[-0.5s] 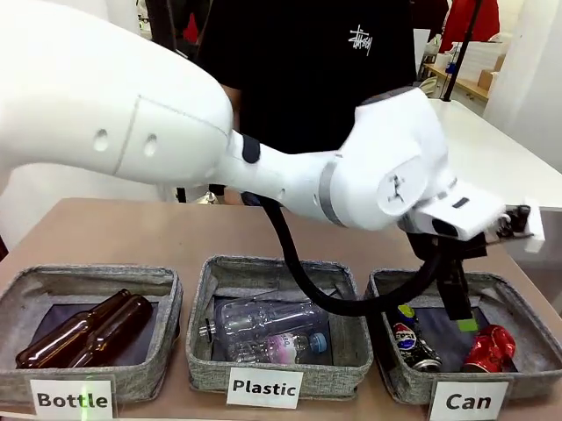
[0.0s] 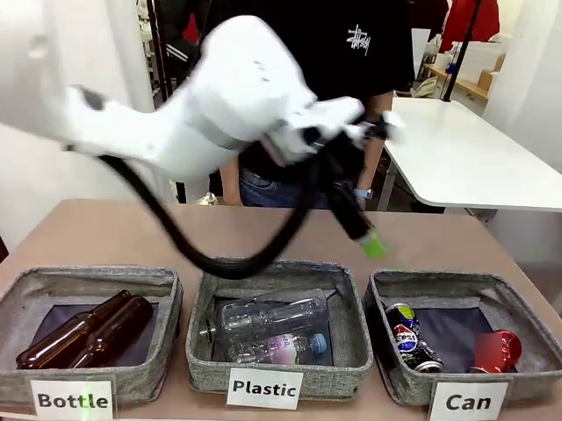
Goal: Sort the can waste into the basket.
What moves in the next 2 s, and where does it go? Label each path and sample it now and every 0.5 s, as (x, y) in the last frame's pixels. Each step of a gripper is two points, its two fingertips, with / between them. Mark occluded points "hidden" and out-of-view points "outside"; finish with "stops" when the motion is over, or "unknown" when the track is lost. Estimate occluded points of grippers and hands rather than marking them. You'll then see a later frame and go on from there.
robot's left gripper: (374, 250)/(366, 227) (181, 217)/(194, 203) (66, 216)/(95, 222) stops
robot's right gripper: outside (496, 219)/(507, 202) (430, 212)/(439, 187) stops

